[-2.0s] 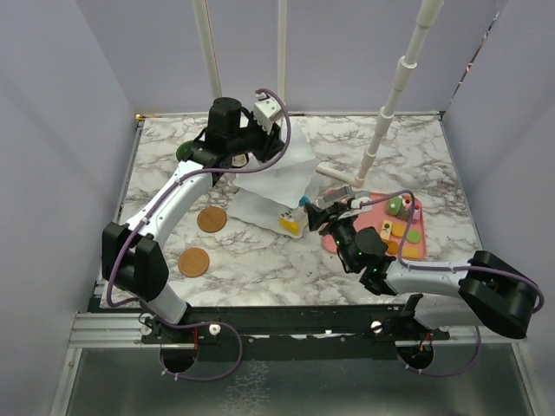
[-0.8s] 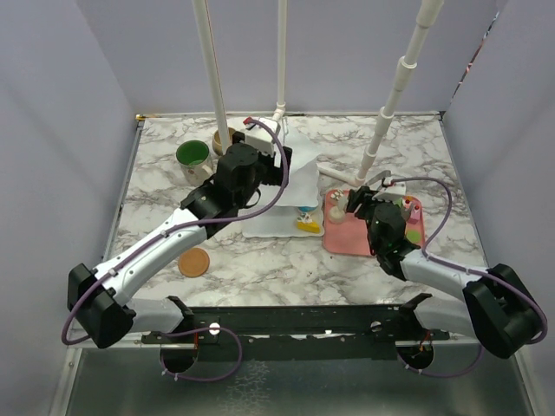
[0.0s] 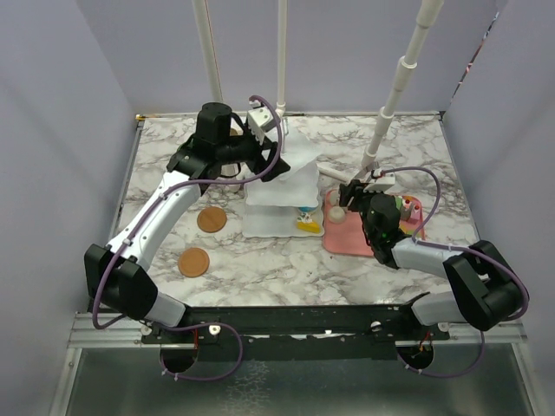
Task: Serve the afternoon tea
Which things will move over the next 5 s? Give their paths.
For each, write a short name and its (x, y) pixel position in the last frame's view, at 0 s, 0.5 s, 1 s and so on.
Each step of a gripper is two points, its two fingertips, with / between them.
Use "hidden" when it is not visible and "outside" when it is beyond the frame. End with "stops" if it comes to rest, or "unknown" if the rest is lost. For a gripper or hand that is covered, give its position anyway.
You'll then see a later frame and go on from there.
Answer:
white three-tier serving stand: (282, 189) (282, 189) (280, 194) (277, 202) (274, 211) (262, 213) stops
metal tongs: (356, 183) (355, 182) (357, 179) (361, 175) (364, 171) (356, 183) (328, 208) (310, 217) (304, 217) (317, 213) (333, 209)
white layered cake slice: (336, 198) (336, 198) (338, 195) (342, 190) (345, 185) (336, 201) (313, 229) (296, 237) (288, 234) stops
robot's left gripper: (275, 146)/(289, 166) (285, 145)/(292, 157) (293, 148)/(294, 150) (289, 151)/(291, 152) (275, 165)/(276, 166) (258, 169)/(260, 169) (259, 166)/(265, 167) (251, 162)/(272, 167) (255, 169)/(273, 176) (255, 170)/(272, 178) (252, 171)/(272, 181)
robot's right gripper: (343, 183)/(360, 184) (344, 183)/(360, 183) (343, 183)/(356, 183) (348, 176)/(359, 175) (352, 172)/(363, 172) (342, 185)/(351, 183) (312, 219)/(320, 214) (292, 226)/(300, 221) (286, 223)/(294, 218) (287, 221)/(302, 211) (302, 216)/(316, 208)

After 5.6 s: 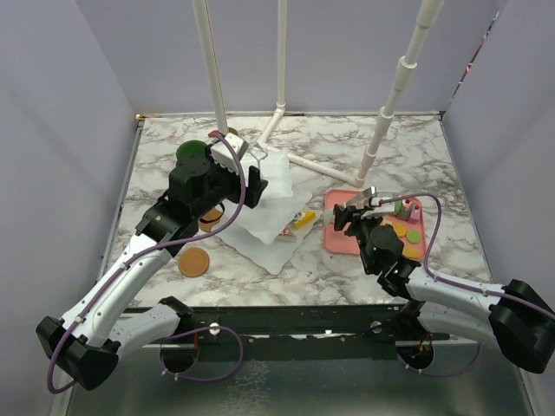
metal tongs: (350, 204) (349, 199) (349, 195) (343, 198) (336, 203) (325, 208) (314, 212) (320, 215) (326, 218) (318, 219) (316, 220)
round cream pastry: (336, 215) (335, 214) (332, 210) (323, 213) (315, 221) (309, 227) (302, 232) (301, 233) (303, 235) (295, 238) (291, 238)
robot's left gripper: (241, 167)/(268, 182) (241, 165)/(266, 185) (248, 159)/(266, 178) (263, 157)/(270, 167) (266, 160)/(269, 163) (271, 163)/(273, 165) (264, 162)/(267, 164) (260, 163)/(263, 165) (259, 163)/(263, 165) (255, 159)/(266, 164) (253, 156)/(270, 164)
robot's right gripper: (337, 204)/(357, 203) (338, 199)/(357, 199) (341, 197)/(350, 197) (332, 199)/(341, 196) (323, 207)/(331, 203) (314, 212)/(321, 207) (299, 221)/(306, 216) (308, 228)/(315, 224) (311, 223)/(318, 220) (302, 222)/(309, 218) (299, 222)/(312, 215)

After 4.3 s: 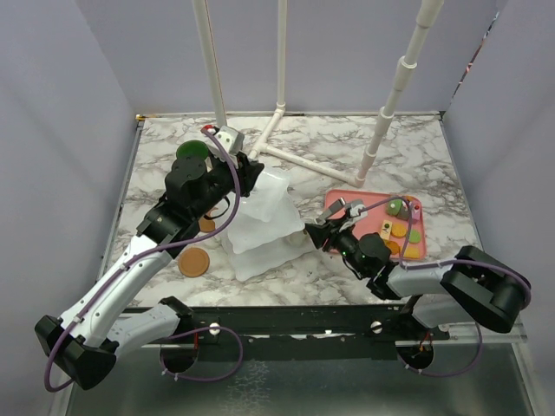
metal tongs: (320, 219) (315, 219) (318, 220) (363, 193) (386, 186) (401, 185) (409, 185) (410, 185) (407, 183) stops
robot's left gripper: (258, 161)/(264, 164) (253, 157)/(268, 165) (253, 155)/(271, 163) (249, 150)/(274, 162) stops
robot's right gripper: (306, 223)/(313, 220) (299, 223)/(311, 216) (301, 222)/(315, 215) (344, 191)/(362, 191) (387, 176)/(403, 183) (399, 183)/(412, 190) (403, 182)/(416, 188) (403, 183)/(416, 190) (399, 182)/(412, 188) stops

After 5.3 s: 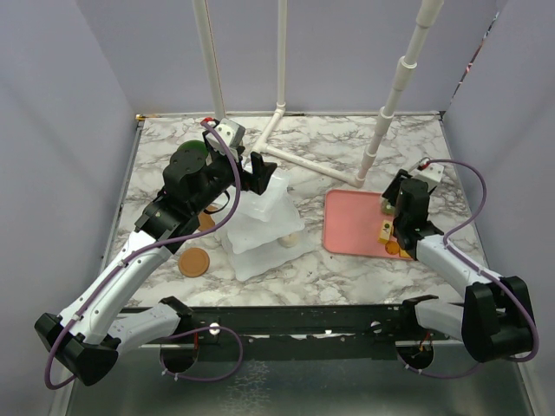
metal tongs: (406, 181) (405, 179) (402, 177) (399, 175) (396, 173) (369, 184) (339, 205) (330, 211) (311, 224) stops
round cream pastry: (290, 238) (290, 238) (290, 238) (290, 238) (290, 238) (290, 238) (294, 236) (245, 236) stops
green roll cake: (389, 206) (388, 205) (384, 201) (380, 197) (376, 193) (345, 207) (317, 229) (309, 237) (293, 245) (289, 240) (289, 239)
robot's left gripper: (246, 148)/(276, 163) (246, 148)/(276, 163) (246, 148)/(276, 163) (245, 148)/(275, 163) (249, 159)/(275, 176) (255, 165)/(264, 170) (259, 155)/(260, 155) (237, 153)/(265, 161) (250, 166)/(272, 176) (253, 165)/(274, 176) (254, 164)/(275, 175)
robot's right gripper: (395, 182)/(411, 189) (394, 180)/(410, 186) (394, 180)/(410, 186) (393, 184)/(404, 188) (385, 176)/(395, 178) (354, 190)/(362, 189) (325, 213)/(331, 208) (318, 222)/(323, 216) (299, 233)/(305, 227) (293, 226)/(300, 221) (292, 229)/(306, 219)

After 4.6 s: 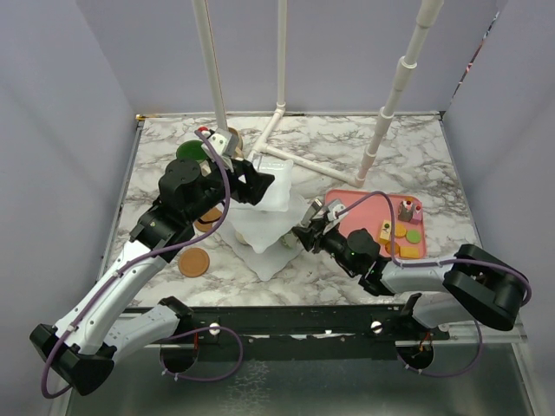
white three-tier serving stand: (266, 218) (266, 218) (266, 218) (266, 218) (266, 218) (266, 218) (266, 218) (266, 218) (266, 218) (267, 217) (272, 209)
metal tongs: (304, 222) (308, 224) (344, 198) (397, 173) (416, 178) (427, 180) (424, 178) (421, 174) (392, 165) (359, 178) (330, 204)
round cream pastry: (245, 236) (245, 236) (245, 236) (245, 236) (245, 236) (245, 236) (245, 236) (245, 236) (245, 236) (245, 235) (255, 232)
green roll cake: (288, 239) (289, 238) (289, 237) (289, 237) (289, 237) (289, 237) (289, 237) (289, 237) (289, 237) (289, 237) (296, 225)
brown roll cake: (406, 209) (406, 209) (406, 209) hidden hidden (405, 209) (401, 207) (396, 205) (368, 198) (340, 218) (320, 239)
robot's left gripper: (253, 165)/(274, 176) (254, 164)/(275, 175) (254, 162)/(275, 173) (253, 161)/(275, 173) (253, 161)/(275, 173) (253, 161)/(275, 173) (253, 161)/(275, 173) (253, 161)/(275, 174) (260, 162)/(272, 168) (266, 155)/(267, 156) (264, 144)/(264, 144)
robot's right gripper: (293, 226)/(300, 221) (294, 228)/(308, 218) (330, 200)/(346, 197) (391, 174)/(406, 180) (419, 179)/(432, 188) (420, 183)/(433, 191) (414, 183)/(426, 190) (413, 185)/(418, 187) (387, 166)/(390, 167) (349, 186)/(351, 186) (324, 209)/(326, 208)

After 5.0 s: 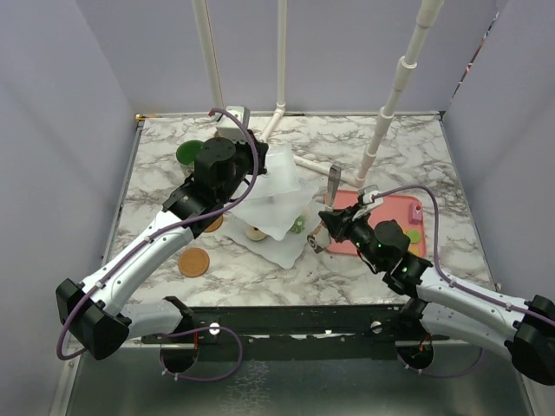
metal tongs: (328, 205) (318, 212) (310, 217) (308, 219) (304, 218) (298, 216) (291, 217) (294, 213) (296, 218) (298, 223) (307, 229)
brown roll cake: (318, 240) (306, 242) (296, 244) (295, 245) (294, 245) (291, 245) (286, 247) (277, 237) (263, 230) (268, 236) (276, 242)
robot's left gripper: (265, 144)/(265, 144) (259, 148)/(282, 152) (251, 147)/(278, 161) (272, 147)/(294, 167) (290, 148)/(309, 173) (270, 142)/(298, 171) (258, 136)/(286, 169) (286, 143)/(305, 183) (303, 160)/(313, 203) (306, 167)/(314, 210) (299, 159)/(312, 201)
robot's right gripper: (321, 211)/(323, 210) (302, 225)/(305, 224) (302, 221)/(305, 220) (299, 223)/(301, 222) (295, 221)/(298, 219) (290, 219)/(292, 218) (283, 222)/(285, 220) (283, 217)/(284, 215) (282, 222)/(284, 220) (288, 227)/(290, 225) (295, 235)/(296, 233)

